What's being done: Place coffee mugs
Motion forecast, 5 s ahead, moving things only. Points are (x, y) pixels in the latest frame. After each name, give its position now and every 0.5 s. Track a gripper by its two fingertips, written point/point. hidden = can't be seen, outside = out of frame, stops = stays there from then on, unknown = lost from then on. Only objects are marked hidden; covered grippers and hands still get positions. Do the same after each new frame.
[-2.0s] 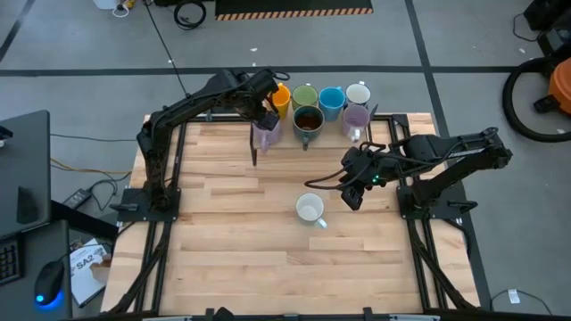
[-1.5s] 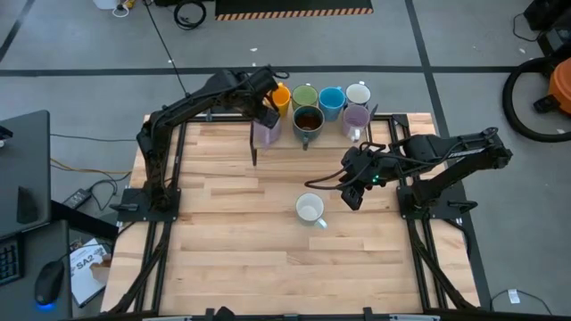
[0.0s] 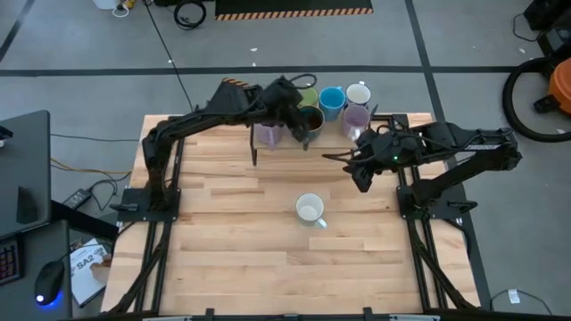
dark gray-green mug: (309, 125) (309, 125) (309, 125) (307, 125) (306, 125) (303, 125) (299, 124) stops
robot's left gripper: (297, 112)/(302, 117) (296, 113)/(301, 117) (294, 114)/(299, 118) (276, 101)/(281, 106) (258, 85)/(263, 91) (255, 84)/(261, 90) (256, 85)/(261, 91) (262, 96)/(266, 103) (263, 102)/(268, 108) (268, 115)/(272, 121) (263, 120)/(266, 127)
robot's right gripper: (343, 170)/(347, 164) (342, 170)/(345, 165) (332, 148)/(335, 141) (326, 136)/(327, 128) (325, 128)/(326, 120) (317, 127)/(317, 120) (315, 122)/(316, 115) (318, 144)/(319, 137) (325, 200)/(324, 193) (319, 223)/(316, 213) (315, 231)/(313, 220)

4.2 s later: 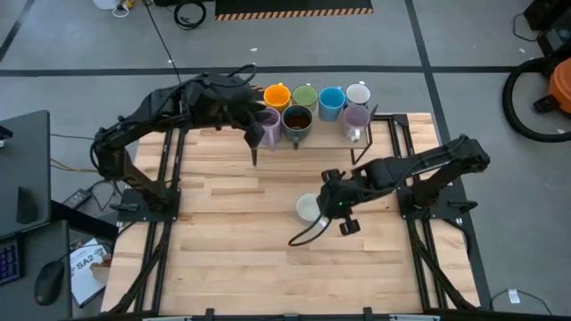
pale blue mug with white interior: (310, 210) (310, 210) (310, 210) hidden hidden (327, 136) (326, 132) (326, 125) stops
robot's left gripper: (266, 108)/(270, 114) (267, 119)/(271, 125) (261, 121)/(264, 127) (260, 120)/(263, 127) (254, 110)/(258, 116) (252, 111)/(256, 117) (252, 111)/(256, 118) (252, 111)/(256, 118) (252, 111)/(256, 118) (252, 111)/(256, 118) (254, 116)/(257, 124)
robot's right gripper: (325, 212)/(323, 206) (317, 229)/(314, 218) (314, 230)/(313, 222) (313, 221)/(313, 219) (319, 180)/(319, 178) (323, 155)/(324, 153) (326, 143)/(327, 141) (325, 132)/(326, 130) (323, 131)/(324, 129) (324, 130)/(326, 123) (324, 115)/(327, 106)

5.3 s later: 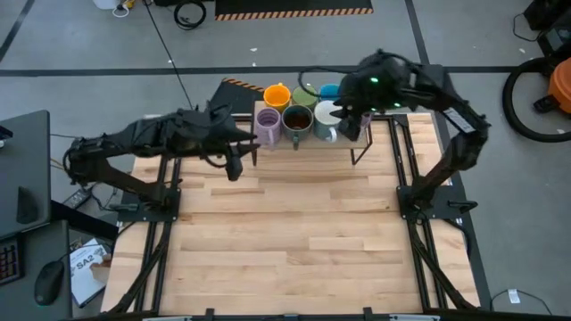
robot's left gripper: (258, 136)/(261, 144) (248, 146)/(250, 152) (233, 151)/(233, 155) (226, 155)/(226, 157) (226, 169)/(226, 169) (224, 182)/(224, 183) stops
robot's right gripper: (330, 113)/(333, 104) (331, 133)/(333, 124) (335, 164)/(336, 157) (340, 182)/(340, 176) (348, 182)/(347, 179) (354, 173)/(353, 170) stops

